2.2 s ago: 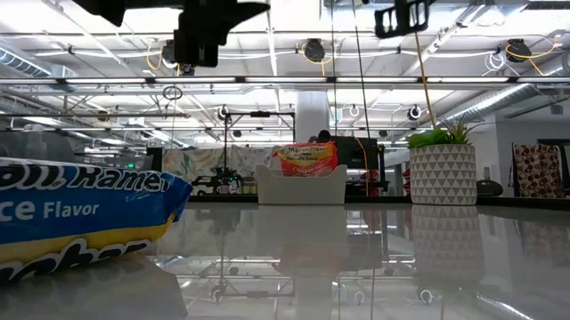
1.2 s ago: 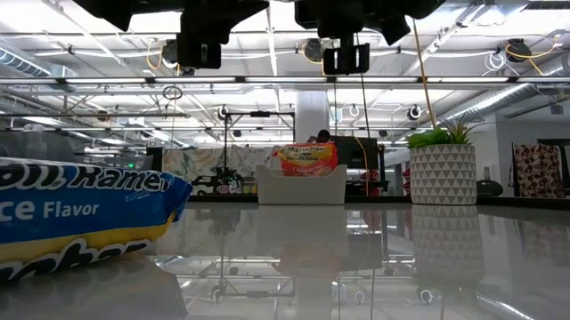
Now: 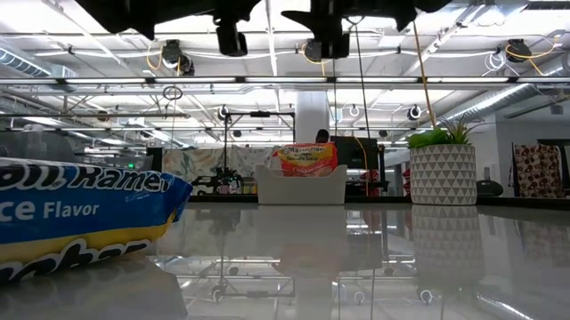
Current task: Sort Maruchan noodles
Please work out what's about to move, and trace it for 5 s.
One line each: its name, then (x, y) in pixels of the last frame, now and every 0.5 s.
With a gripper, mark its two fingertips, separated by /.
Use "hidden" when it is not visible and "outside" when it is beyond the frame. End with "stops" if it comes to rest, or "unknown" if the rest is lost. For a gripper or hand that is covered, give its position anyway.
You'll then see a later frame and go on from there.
robot's left gripper: outside outside outside outside outside (279, 1)/outside outside (266, 1)/outside outside (272, 9)/outside outside
robot's right gripper: outside/(284, 15) outside outside outside outside outside/(308, 12) outside/(309, 1) outside outside/(309, 4) outside outside

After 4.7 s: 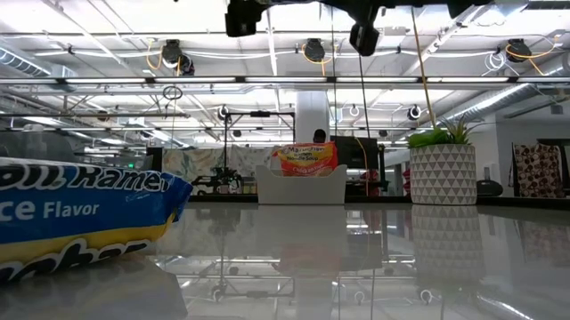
blue soy sauce ramen packet: (289, 1) hidden hidden hidden (207, 28) (142, 81) (114, 113) (112, 130) (110, 160) (112, 168) (112, 168)
robot's left gripper: outside outside outside outside (201, 37)/(195, 21) (153, 91)/(143, 82) (118, 112)/(105, 104) (124, 132)/(110, 127) (127, 144)/(111, 141) (141, 141)/(120, 143) (118, 123)/(135, 103)
robot's right gripper: outside outside outside outside outside/(333, 15) outside/(334, 18) outside/(334, 14) outside/(334, 14) outside/(335, 6) outside/(335, 6) outside/(334, 11)

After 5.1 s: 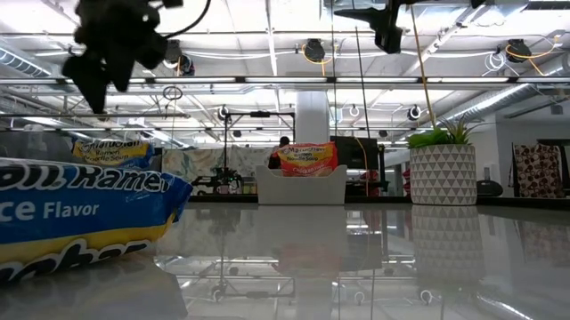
robot's left gripper: (100, 114)/(123, 93) (8, 44)/(56, 16) outside outside outside outside outside outside outside outside outside
robot's right gripper: outside/(334, 11) outside/(338, 14) outside/(354, 12) outside/(383, 21) outside/(397, 6) outside/(393, 10) outside/(373, 7) outside/(361, 4) outside/(358, 11) outside/(352, 20) outside/(346, 20)

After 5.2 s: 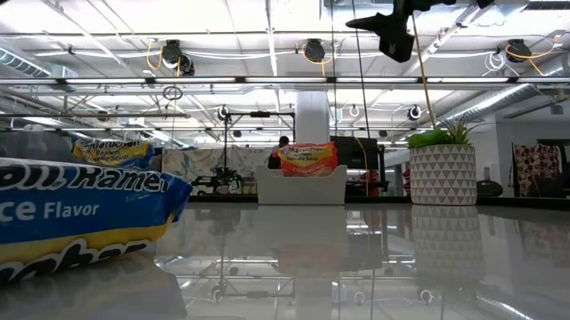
blue soy sauce ramen packet: hidden hidden hidden hidden hidden (59, 141) (63, 111) (92, 79) (130, 71) (162, 66) (176, 53)
blue soy sauce ramen packet: (78, 215) (78, 215) (78, 215) (94, 218) (109, 221) (119, 222) stops
robot's right gripper: outside/(345, 21) outside/(345, 22) outside/(342, 27) outside/(343, 27) outside/(344, 30) outside/(346, 21) (349, 31)/(333, 58) (266, 61)/(256, 71) (202, 22)/(204, 50) (206, 26)/(204, 52) (213, 27)/(212, 44)

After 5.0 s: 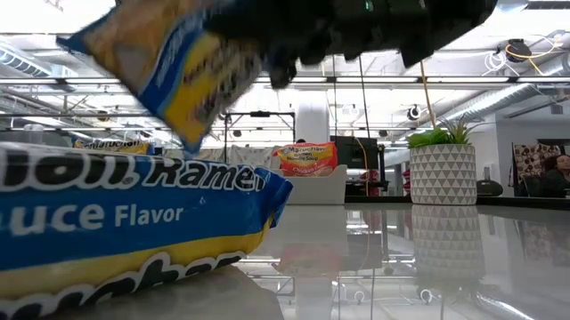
blue soy sauce ramen packet: (176, 53) (242, 11) hidden hidden hidden hidden hidden hidden hidden hidden hidden
robot's right gripper: (213, 27)/(212, 44) outside outside outside outside outside outside outside outside outside outside

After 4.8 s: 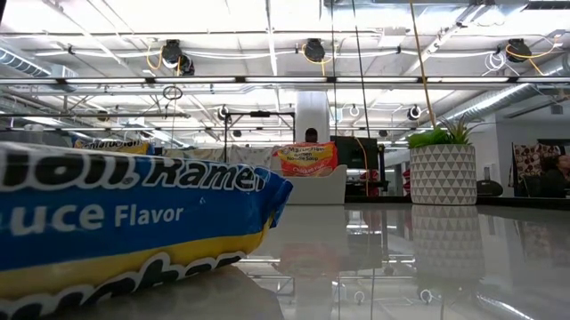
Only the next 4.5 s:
blue soy sauce ramen packet: hidden hidden hidden hidden (146, 11) (114, 50) (92, 88) (94, 104) (95, 120) (96, 130)
robot's left gripper: outside outside outside outside outside (111, 57)/(103, 45) (103, 80)/(94, 70) (117, 98)/(107, 91) (88, 116)/(76, 110) (100, 120)/(85, 116)

